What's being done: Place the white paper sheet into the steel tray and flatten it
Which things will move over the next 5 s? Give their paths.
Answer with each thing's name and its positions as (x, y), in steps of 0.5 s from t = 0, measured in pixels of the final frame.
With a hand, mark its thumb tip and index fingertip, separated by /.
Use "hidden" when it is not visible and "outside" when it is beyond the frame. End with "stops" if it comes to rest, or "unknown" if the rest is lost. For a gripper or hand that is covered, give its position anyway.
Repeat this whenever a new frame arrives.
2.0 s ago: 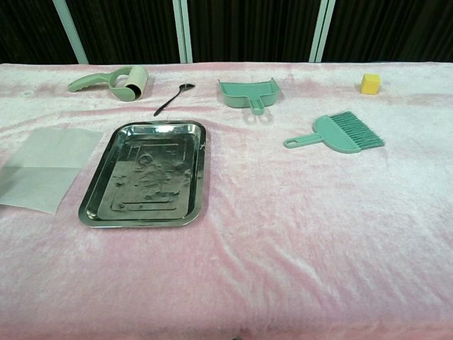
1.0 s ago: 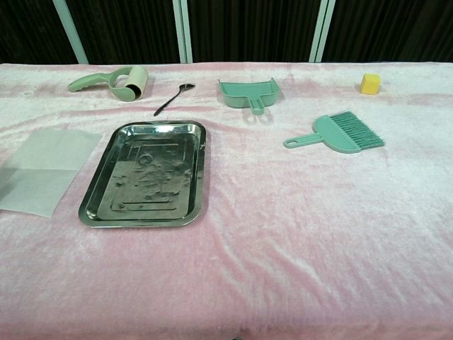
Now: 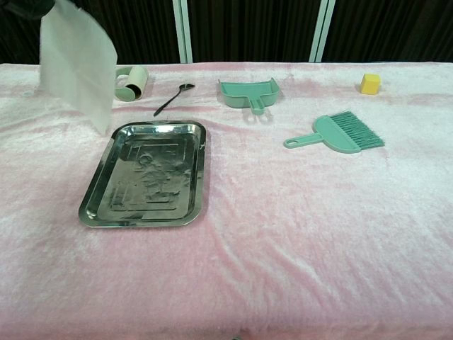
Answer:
white paper sheet: (76, 64) (157, 6) (159, 91) (156, 137) (159, 152) (164, 159) (160, 167) (158, 171) (155, 168) (154, 164) (156, 164)
silver and black robot hand: (50, 4)/(52, 1) outside (99, 102)/(102, 98) (110, 161)/(113, 156) (118, 185)/(121, 180) (120, 190)/(123, 186) (109, 194)/(112, 190) (110, 203)/(112, 199) (111, 204)/(112, 199) (112, 203)/(112, 198) (114, 201)/(115, 196)

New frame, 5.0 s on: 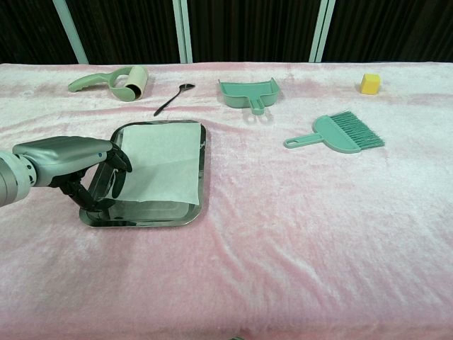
white paper sheet: (156, 164) (155, 164) (152, 166) (151, 169) (151, 169) (151, 169) (151, 169) (151, 172) stops
silver and black robot hand: (114, 201)/(115, 196) (111, 200)/(113, 194) (108, 200)/(115, 193) (97, 207)/(132, 162) (116, 164)/(147, 127) (147, 174)/(176, 142) (148, 183)/(176, 152) (147, 188)/(173, 158) (142, 188)/(170, 157) (144, 189)/(169, 161) (142, 185)/(169, 155)

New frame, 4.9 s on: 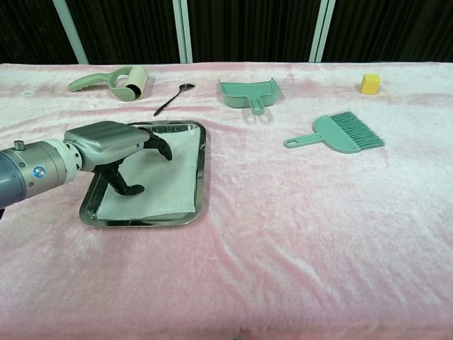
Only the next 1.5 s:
silver and black robot hand: (142, 188)/(170, 159) (140, 170)/(167, 139) outside outside

